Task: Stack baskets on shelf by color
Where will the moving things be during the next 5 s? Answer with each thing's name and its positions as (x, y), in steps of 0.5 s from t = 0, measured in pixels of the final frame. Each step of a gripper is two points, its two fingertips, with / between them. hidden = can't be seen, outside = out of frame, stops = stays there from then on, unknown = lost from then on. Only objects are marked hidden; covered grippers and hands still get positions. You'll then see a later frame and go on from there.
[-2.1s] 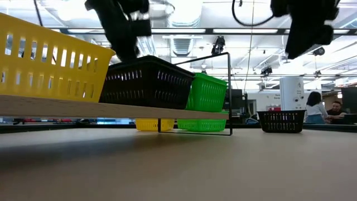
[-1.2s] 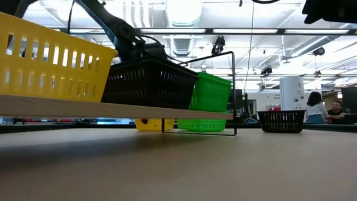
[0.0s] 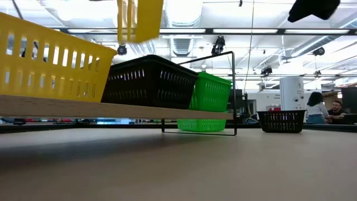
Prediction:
yellow plastic basket: (140, 8) (120, 8) (66, 23) (55, 28) (56, 41) (59, 52) stops
robot's left gripper: outside outside outside outside outside outside (160, 3)/outside (145, 62)/(145, 62) (130, 68)/(130, 68) (193, 40)/(193, 40) (187, 81)/(187, 81)
robot's right gripper: (292, 13)/(291, 18) (304, 29)/(300, 31) (301, 29)/(298, 30) (300, 28)/(297, 29) (299, 27)/(296, 28) (297, 23)/(294, 25) (294, 19)/(291, 22) (294, 18)/(292, 21) (293, 19)/(291, 21) (291, 9)/(289, 12) outside

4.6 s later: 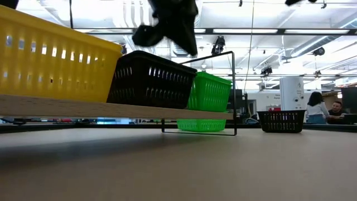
black plastic basket: (282, 121) (282, 121) (282, 121) (282, 121) (282, 121) (282, 120) (282, 119) (293, 77) (221, 1) (181, 23) (149, 44)
robot's left gripper: (196, 54)/(196, 54) (185, 82)/(185, 82) (185, 79)/(185, 79) (196, 22)/(196, 22) outside outside outside outside outside outside outside
robot's right gripper: (290, 1)/(288, 4) outside outside (309, 22)/(307, 24) (291, 81)/(290, 83) (281, 109)/(279, 108) (279, 123)/(277, 122) (296, 70)/(296, 70) outside (180, 0)/(180, 0) (168, 39)/(167, 39)

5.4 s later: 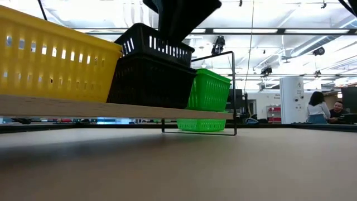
black plastic basket: (153, 57) (153, 57) (152, 58) (152, 65) (152, 71) (152, 75) stops
robot's right gripper: (172, 45)/(164, 46) (162, 45)/(159, 48) (168, 23)/(165, 26) (168, 13)/(167, 16) (167, 43)/(167, 43) (170, 27)/(170, 27) outside (245, 5)/(245, 5) outside outside outside

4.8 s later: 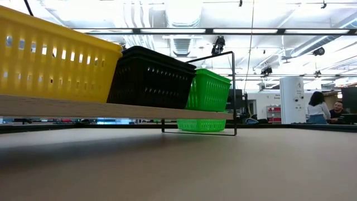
yellow plastic basket: hidden hidden hidden hidden hidden hidden (55, 18) (52, 27) (54, 36) (55, 46) (62, 46)
robot's left gripper: outside outside outside outside outside outside outside (99, 6)/(99, 6) (95, 32)/(96, 32) (77, 5)/outside (119, 11)/(123, 6)

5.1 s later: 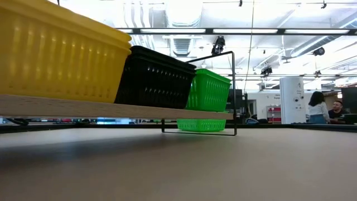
green plastic basket: (201, 121) (201, 121) (201, 121) (201, 121) (201, 121) hidden hidden (204, 50) (193, 2) (187, 2) (183, 34)
robot's right gripper: outside (242, 28)/(242, 28) (224, 93)/(224, 93) (218, 100)/(212, 105) (213, 110)/(208, 112) (207, 119)/(205, 119) (204, 101)/(204, 101) (210, 53)/(210, 53) outside outside (212, 37)/(212, 37)

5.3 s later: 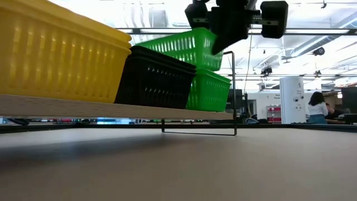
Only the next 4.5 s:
green plastic basket: (181, 53) (197, 75) (196, 82) (197, 86) stops
robot's right gripper: (210, 50)/(210, 50) (218, 68)/(218, 68) (214, 67)/(205, 66) (219, 63)/(205, 65) (212, 81)/(207, 82) (212, 82)/(204, 82) (218, 27)/(209, 33) (240, 11)/(239, 12) outside (293, 1)/(293, 1)

